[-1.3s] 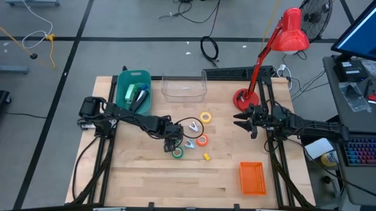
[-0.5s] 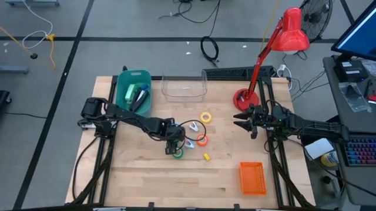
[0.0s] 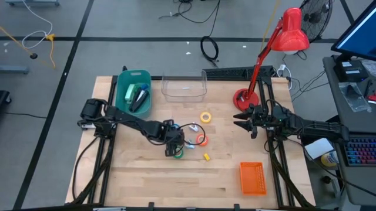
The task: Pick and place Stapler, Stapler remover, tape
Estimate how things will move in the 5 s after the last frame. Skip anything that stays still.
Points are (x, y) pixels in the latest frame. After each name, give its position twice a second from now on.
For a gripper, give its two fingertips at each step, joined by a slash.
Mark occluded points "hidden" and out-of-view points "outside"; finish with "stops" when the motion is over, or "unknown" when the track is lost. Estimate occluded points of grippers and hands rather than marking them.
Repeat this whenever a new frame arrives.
robot's left gripper: (176, 135)/(177, 144) (176, 137)/(177, 143) (176, 139)/(177, 144) (177, 138)/(177, 144) (177, 138)/(177, 145) (179, 139)/(179, 144) (178, 140)/(178, 142) (170, 136)/(170, 138) (166, 113)/(168, 114) (148, 82)/(150, 83) (137, 74)/(140, 75)

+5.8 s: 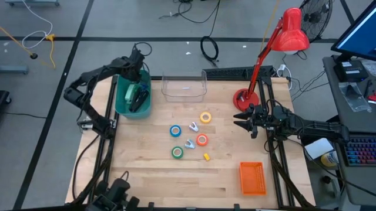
robot's left gripper: (136, 78)/(138, 79) (137, 77)/(139, 78) (138, 81)/(140, 81) (137, 80)/(141, 82) (134, 80)/(142, 84) (131, 79)/(139, 83) (152, 86)/(159, 92) (175, 106)/(181, 114) (180, 112)/(185, 121) (167, 109)/(172, 118) (158, 110)/(162, 120)

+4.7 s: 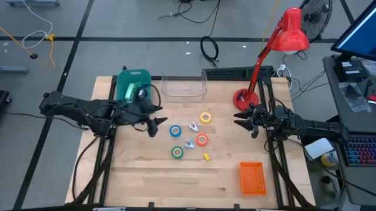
robot's left gripper: (163, 108)/(167, 118) (155, 113)/(159, 123) (150, 117)/(153, 126) (145, 116)/(147, 125) (140, 114)/(143, 122) (137, 113)/(139, 121) (135, 112)/(137, 120) (135, 112)/(137, 120) (136, 116)/(137, 124) (137, 119)/(136, 129) (141, 122)/(140, 131)
robot's right gripper: (234, 120)/(234, 115) (234, 120)/(234, 115) (237, 115)/(236, 111) (232, 114)/(231, 110) (228, 116)/(227, 111) (217, 120)/(218, 115) (208, 126)/(209, 121) (206, 127)/(208, 123) (202, 128)/(204, 124) (201, 130)/(202, 127) (201, 131)/(201, 129)

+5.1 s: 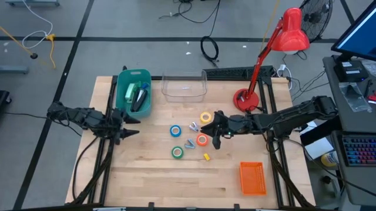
robot's right gripper: (200, 130)/(201, 128) (203, 138)/(203, 136) (212, 144)/(213, 142) (212, 153)/(215, 148) (211, 156)/(214, 152) (206, 156)/(209, 153) (203, 156)/(206, 151) (202, 162)/(206, 156) (204, 163)/(210, 156) (205, 156)/(212, 150) (198, 159)/(204, 152)

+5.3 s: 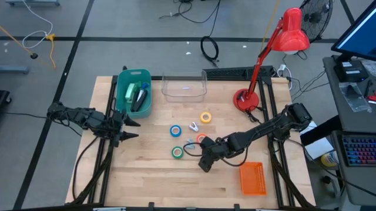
small yellow stapler: hidden hidden hidden hidden hidden hidden hidden hidden (191, 147) (184, 130) (178, 114)
robot's left gripper: (140, 126)/(138, 136) (140, 126)/(138, 136) (140, 126)/(138, 136) (140, 126)/(138, 136) (140, 126)/(138, 136) (140, 126)/(138, 136) (140, 126)/(139, 136) (141, 125)/(138, 133) (140, 123)/(136, 131) (144, 118)/(142, 125) (153, 111)/(153, 116)
robot's right gripper: (200, 161)/(206, 154) (204, 163)/(209, 155) (204, 161)/(209, 154) (204, 160)/(209, 152) (204, 160)/(208, 154) (207, 159)/(210, 155) (208, 157)/(209, 155) (202, 161)/(204, 160) (185, 151)/(186, 150) (176, 129)/(177, 128) (175, 113)/(175, 112)

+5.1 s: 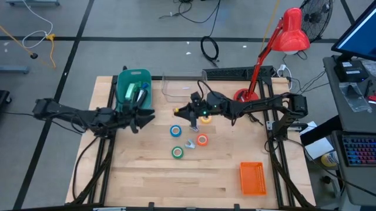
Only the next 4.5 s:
robot's left gripper: (155, 111)/(155, 116) (163, 111)/(163, 114) (171, 109)/(171, 112) (175, 110)/(175, 113) (177, 110)/(178, 113) stops

